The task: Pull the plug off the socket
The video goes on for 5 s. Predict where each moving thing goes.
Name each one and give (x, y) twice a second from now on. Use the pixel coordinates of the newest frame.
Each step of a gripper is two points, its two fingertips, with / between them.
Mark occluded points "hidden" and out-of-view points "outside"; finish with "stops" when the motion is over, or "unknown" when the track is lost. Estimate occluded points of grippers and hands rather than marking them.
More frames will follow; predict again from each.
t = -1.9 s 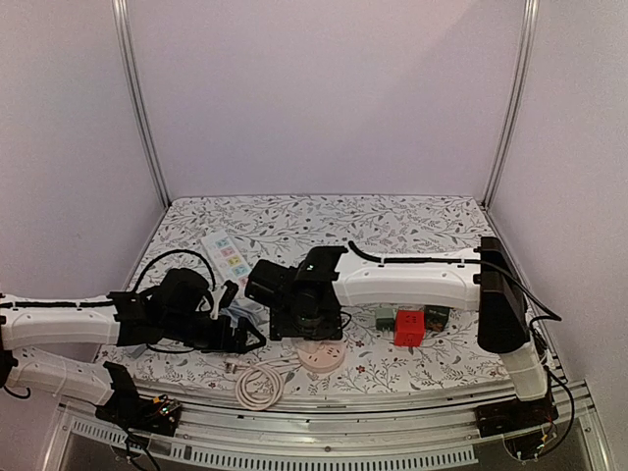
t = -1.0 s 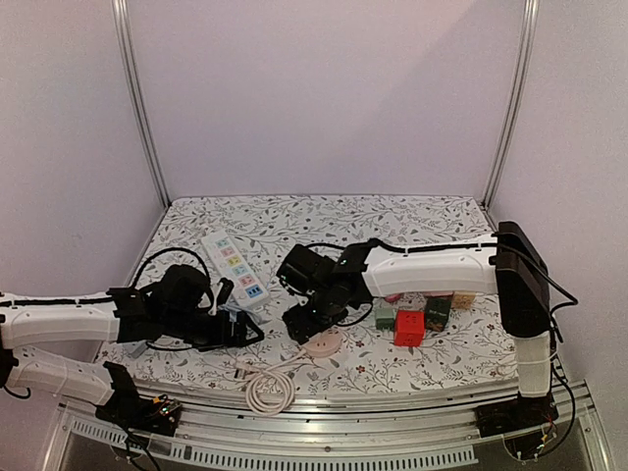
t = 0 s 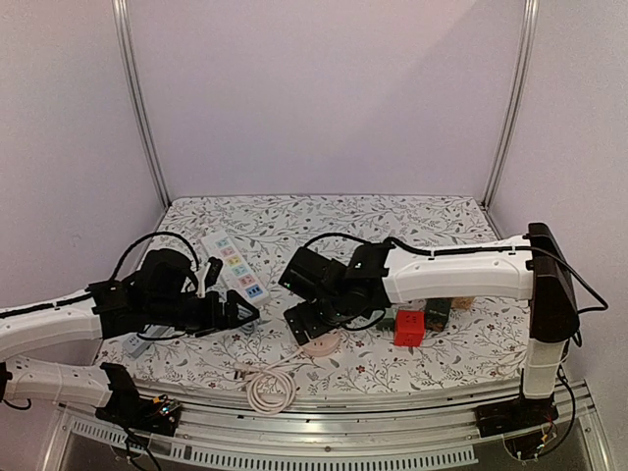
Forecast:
round pink socket with cord: (320, 341) (320, 341) (320, 341) (319, 340) (321, 340) (296, 324) (292, 326) (297, 331) (301, 335) (305, 339) (306, 340)
white cube plug adapter: hidden (303, 330) (303, 330) (302, 329) hidden (296, 308) (299, 314) (304, 319) (308, 323) (312, 326) (312, 327)
robot's left gripper: (230, 322)/(258, 314) (230, 331)/(257, 324) (229, 331)/(254, 324) (229, 335)/(253, 327) (232, 332)/(254, 319) (252, 315)/(269, 296) (272, 311)/(288, 292) (292, 316)/(307, 301) (300, 319)/(312, 308) (301, 325)/(318, 310) (310, 328)/(318, 321)
robot's right gripper: (296, 329)/(337, 310) (278, 312)/(323, 304) (282, 315)/(318, 307) (289, 321)/(315, 315) (293, 321)/(319, 315) (274, 317)/(298, 302) (273, 326)/(295, 309) (279, 329)/(301, 310) (284, 335)/(305, 316) stops

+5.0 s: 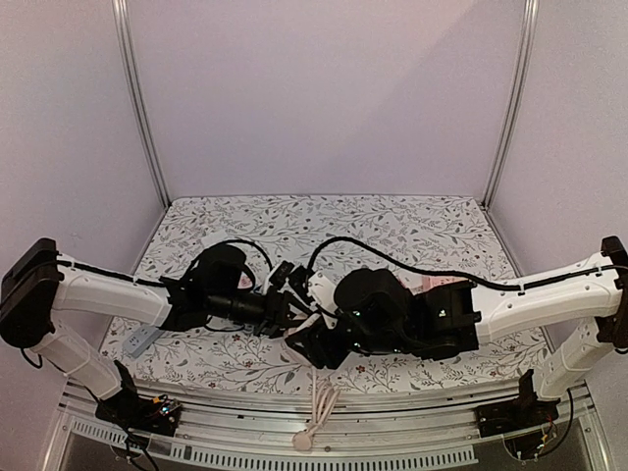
round pink socket with cord: (306, 340) (307, 340) (306, 340) (305, 340) (301, 339) (299, 339) (299, 344) (294, 340) (288, 331) (281, 321) (281, 303)
white cube plug adapter: (312, 327) (314, 326) (313, 326) (308, 327) (305, 324) (304, 322) (306, 320) hidden hidden hidden (373, 330)
robot's left gripper: (311, 328)/(318, 321) (310, 329)/(316, 323) (309, 329)/(315, 324) (307, 327)/(313, 322) (304, 327)/(310, 322) (302, 325)/(308, 321) (301, 328)/(307, 323) (298, 331)/(304, 326) (274, 312)/(280, 307) (271, 315)/(277, 310) (277, 288)/(284, 284)
robot's right gripper: (288, 338)/(309, 319) (291, 336)/(310, 319) (290, 335)/(309, 320) (282, 341)/(304, 320) (282, 338)/(304, 318) (281, 333)/(303, 316) (281, 332)/(304, 314) (287, 317)/(312, 299) (338, 300)/(363, 293) (347, 320)/(371, 316) (359, 321)/(383, 318)

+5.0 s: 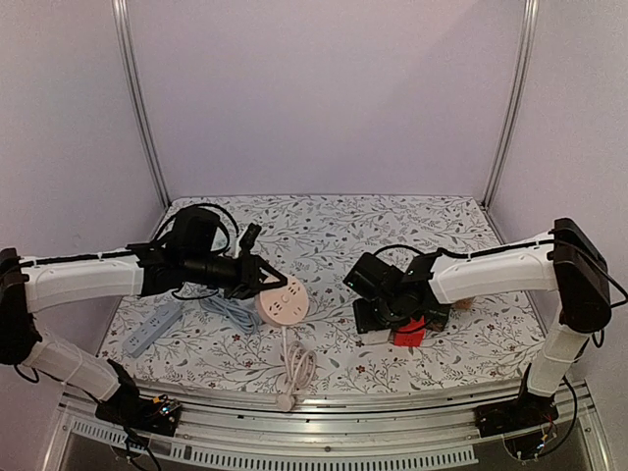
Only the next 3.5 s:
round pink socket with cord: (283, 300) (283, 273) (285, 259) (287, 272) stops
white cube plug adapter: (374, 330) (377, 329) (356, 328) (350, 328) stops
red cube adapter: (409, 328) (418, 327) stops
robot's left gripper: (279, 286)/(285, 281) (280, 248)/(287, 245) (282, 247)/(290, 244) (271, 251)/(292, 247) (217, 210)/(246, 204) (131, 236)/(160, 220) (116, 263)/(148, 249) (124, 271)/(157, 261)
robot's right gripper: (360, 321)/(384, 317) (365, 319)/(403, 313) (357, 294)/(398, 289) (368, 267)/(410, 265) (403, 253)/(440, 257) (480, 249)/(513, 262) (488, 263)/(520, 271) (496, 264)/(529, 272)

